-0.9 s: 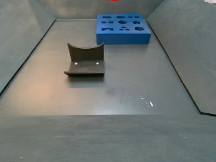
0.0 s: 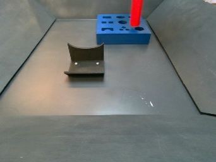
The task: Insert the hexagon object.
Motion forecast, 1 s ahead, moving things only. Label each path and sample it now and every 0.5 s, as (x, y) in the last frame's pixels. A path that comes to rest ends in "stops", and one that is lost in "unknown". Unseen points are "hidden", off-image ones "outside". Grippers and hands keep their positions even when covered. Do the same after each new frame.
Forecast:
red hexagon peg: (136, 13) (145, 15) (143, 15)

